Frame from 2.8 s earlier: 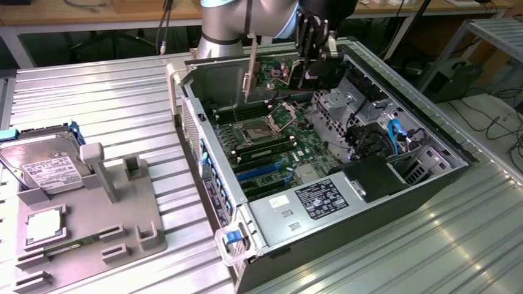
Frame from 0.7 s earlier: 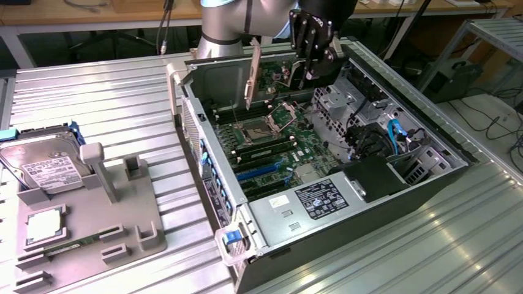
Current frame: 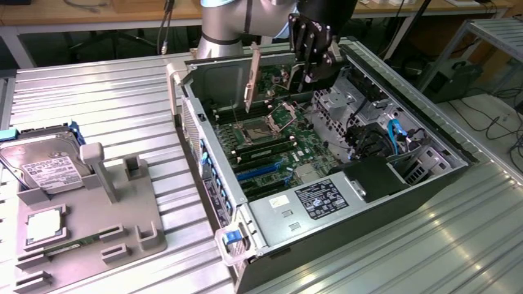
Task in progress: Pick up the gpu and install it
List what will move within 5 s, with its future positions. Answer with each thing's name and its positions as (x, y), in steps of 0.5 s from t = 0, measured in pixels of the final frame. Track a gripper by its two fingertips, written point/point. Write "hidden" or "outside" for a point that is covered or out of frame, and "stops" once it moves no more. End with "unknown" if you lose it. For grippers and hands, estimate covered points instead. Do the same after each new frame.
green graphics card: (293, 78) (294, 78) (294, 78) (294, 79) (293, 81) (290, 84) (288, 87) (286, 91) (284, 94) (281, 98) (279, 102)
gripper: (299, 82)/(304, 89) (300, 83)/(305, 90) (300, 83)/(305, 90) (300, 83)/(304, 90) (299, 85)/(303, 92) (297, 87)/(302, 94) (297, 88)/(301, 95) (296, 90)/(300, 97) (291, 95)/(295, 102) (288, 99)/(292, 106) (287, 103)/(291, 110)

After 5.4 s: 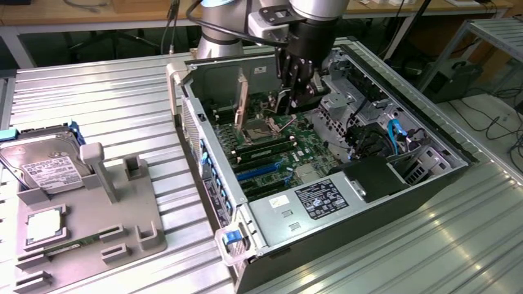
green graphics card: (279, 105) (277, 109) (275, 113) (274, 117) (274, 121) (272, 124) (270, 128) (269, 133) (268, 137) (267, 141) (265, 143)
gripper: (286, 105)/(291, 112) (284, 109)/(289, 116) (281, 113)/(285, 120) (282, 119)/(286, 126) (282, 123)/(286, 130) (278, 127)/(282, 134) (278, 131)/(283, 138) (277, 134)/(282, 141) (275, 138)/(279, 145) (273, 141)/(278, 148) (272, 144)/(276, 151)

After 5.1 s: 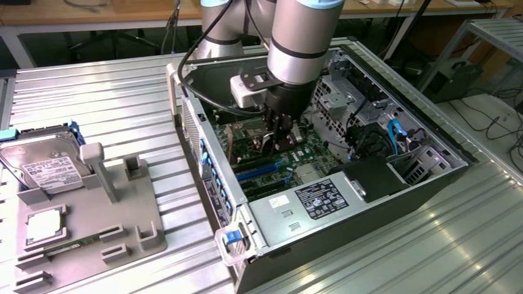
green graphics card: (265, 144) (265, 145) (265, 146) (265, 147) (265, 149) (264, 150) (264, 152) (263, 153) (263, 156) stops
gripper: (271, 145)/(275, 152) (271, 145)/(275, 152) (271, 146)/(275, 153) (271, 148)/(275, 156) (272, 150)/(276, 157) (272, 152)/(275, 159) (272, 153)/(275, 160) (270, 155)/(273, 162) (269, 156)/(272, 164) stops

